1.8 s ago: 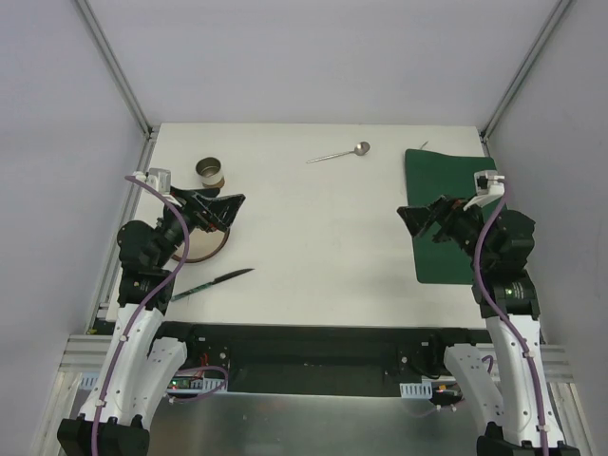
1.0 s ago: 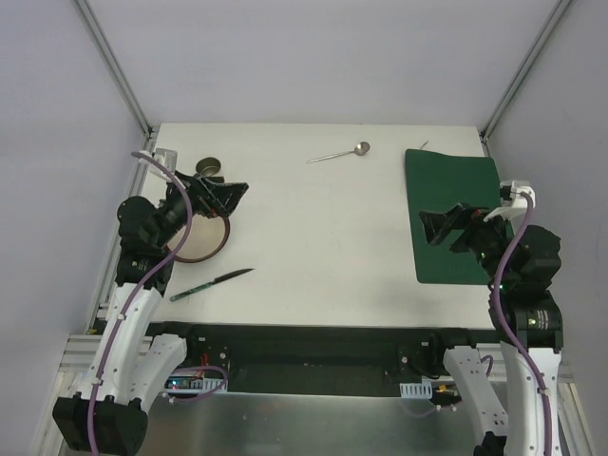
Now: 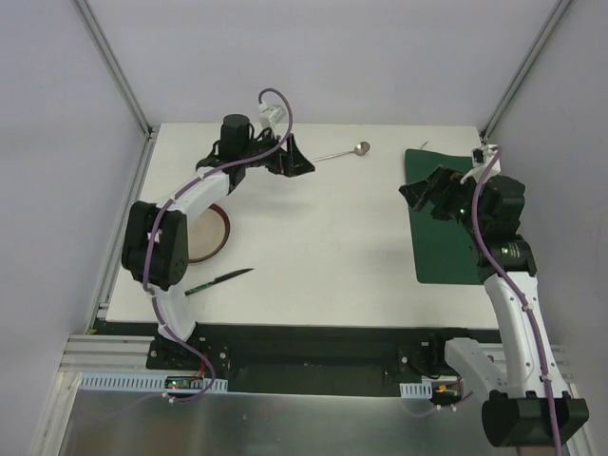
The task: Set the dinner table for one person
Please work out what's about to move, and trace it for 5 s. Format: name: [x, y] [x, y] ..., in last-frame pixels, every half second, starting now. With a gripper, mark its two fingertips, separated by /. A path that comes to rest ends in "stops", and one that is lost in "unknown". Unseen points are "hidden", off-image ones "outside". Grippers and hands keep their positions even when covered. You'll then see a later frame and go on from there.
robot's left gripper: [300, 161]/[315, 166] [339, 155]/[351, 163] [354, 172]/[364, 174] [332, 155]/[349, 163] [300, 164]/[323, 173] [291, 166]/[315, 175] [289, 170]/[314, 179] stops
robot's right gripper: [402, 188]/[427, 194] [407, 183]/[429, 194] [411, 182]/[433, 194] [411, 166]/[430, 182] [420, 143]/[438, 158] [433, 140]/[448, 157] [430, 146]/[443, 164] [426, 151]/[439, 168] [455, 153]/[471, 172] [471, 177]/[486, 199] [459, 186]/[472, 209]

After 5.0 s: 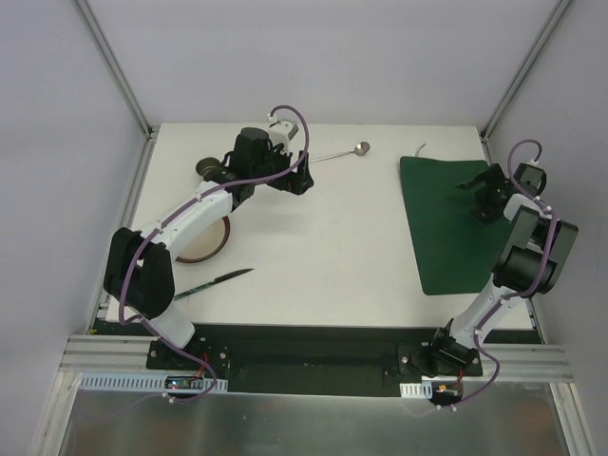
green placemat: [463, 227] [460, 225] [456, 224] [443, 223] [431, 222] stops
silver fork: [416, 158] [416, 158] [414, 158] [408, 159] [401, 160] stops
robot's left gripper: [290, 172]/[313, 182] [283, 161]/[308, 171] [273, 149]/[301, 160] [270, 142]/[299, 153] [271, 142]/[300, 153] [298, 162]/[322, 172] [344, 172]/[360, 176] [360, 177]/[370, 176] [372, 185]/[382, 184] [373, 184]/[384, 181] [373, 178]/[386, 173]
robot's right gripper: [458, 186]/[471, 209] [442, 188]/[455, 210] [429, 183]/[444, 205] [395, 187]/[415, 204] [422, 186]/[443, 205] [436, 209]/[456, 232] [430, 218]/[450, 239] [425, 220]/[446, 240] [422, 225]/[443, 244] [423, 231]/[446, 249] [423, 231]/[447, 249]

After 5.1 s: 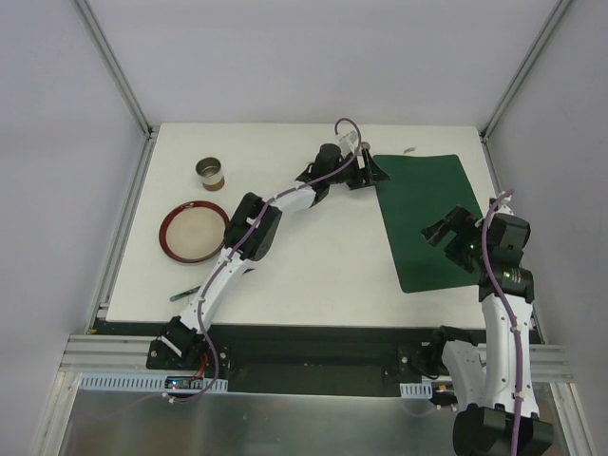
robot's left gripper: [376, 182]/[389, 177] [376, 186]/[389, 182] [361, 175]/[375, 170] [366, 173]/[380, 168] [374, 175]/[387, 169] [380, 178]/[393, 173] [374, 181]/[386, 178] [341, 126]/[355, 126] [310, 141]/[327, 140] [293, 123]/[312, 122] [277, 118]/[296, 116]
robot's right gripper: [423, 232]/[447, 249] [423, 232]/[447, 249] [422, 232]/[446, 249] [423, 232]/[447, 250] [423, 233]/[447, 250] [423, 236]/[447, 253] [423, 232]/[447, 250] [421, 210]/[443, 229] [416, 204]/[436, 223] [398, 203]/[418, 220] [378, 190]/[397, 208]

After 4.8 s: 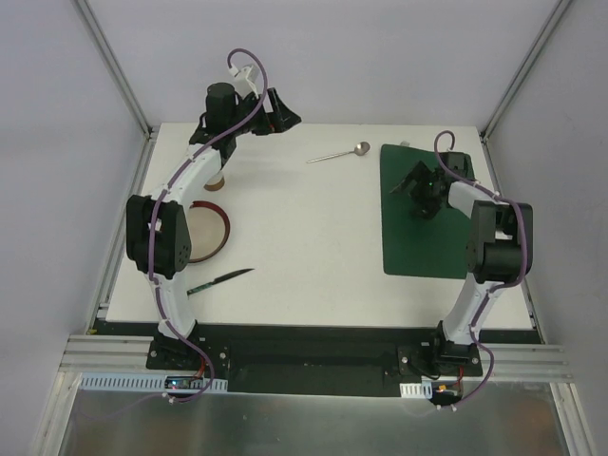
green placemat: [431, 215] [408, 232] [395, 249] [397, 258] [397, 258] [397, 258] [397, 258] [397, 258] [395, 249] [389, 223] [376, 197]
robot's left gripper: [281, 119]/[300, 117] [274, 118]/[293, 114] [281, 129]/[298, 125] [316, 157]/[327, 153] [334, 185]/[345, 181] [343, 188]/[354, 184] [349, 184]/[359, 181] [359, 188]/[364, 186] [361, 188]/[361, 188] [366, 155]/[366, 155] [364, 119]/[364, 119]
robot's right gripper: [391, 193]/[410, 211] [351, 196]/[371, 213] [351, 229]/[371, 247] [365, 202]/[387, 219] [384, 194]/[406, 212] [389, 194]/[412, 212] [393, 195]/[416, 213] [397, 195]/[419, 213] [397, 204]/[419, 223] [389, 219]/[410, 238] [382, 222]/[403, 240]

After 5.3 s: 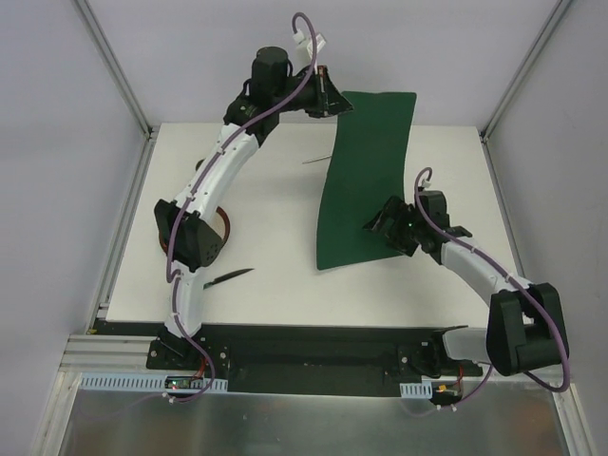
green placemat: [365, 180] [331, 120] [306, 110] [298, 116] [291, 117] [290, 124] [287, 130] [314, 163] [304, 216] [315, 250] [319, 259]
robot's left gripper: [352, 104]/[352, 104] [318, 60]/[318, 60] [296, 59]/[296, 59] [286, 60]/[286, 60] [282, 62]/[282, 62] [278, 69]/[278, 69] [264, 74]/[264, 74] [256, 122]/[256, 122] [270, 167]/[270, 167] [283, 205]/[283, 205] [296, 227]/[296, 227]
robot's right gripper: [365, 227]/[386, 243] [356, 238]/[378, 251] [316, 226]/[338, 236] [278, 232]/[299, 238] [214, 260]/[237, 256] [221, 257]/[245, 255] [276, 233]/[300, 238] [313, 234]/[337, 239] [337, 239]/[361, 244] [342, 240]/[366, 245] [344, 238]/[367, 243]

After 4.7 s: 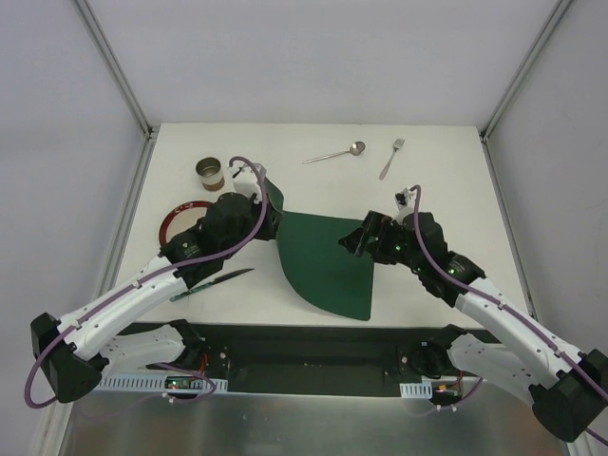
green placemat: [318, 256] [320, 261] [302, 259] [302, 259] [302, 258] [302, 256] [302, 256] [302, 256] [302, 256] [294, 256] [293, 256]
robot's left gripper: [283, 214]/[283, 214] [297, 230]/[297, 230] [263, 215]/[293, 218] [260, 217]/[290, 220] [253, 208]/[284, 212] [240, 202]/[272, 206] [228, 202]/[262, 205] [234, 205]/[267, 208] [241, 207]/[274, 211] [244, 210]/[277, 215] [243, 214]/[275, 219]
robot's right gripper: [341, 241]/[365, 246] [347, 234]/[371, 239] [344, 236]/[368, 242] [328, 235]/[352, 242] [313, 242]/[336, 251] [320, 233]/[341, 246] [358, 222]/[378, 240] [371, 221]/[391, 240] [369, 220]/[388, 238] [355, 213]/[374, 231] [352, 209]/[371, 226]

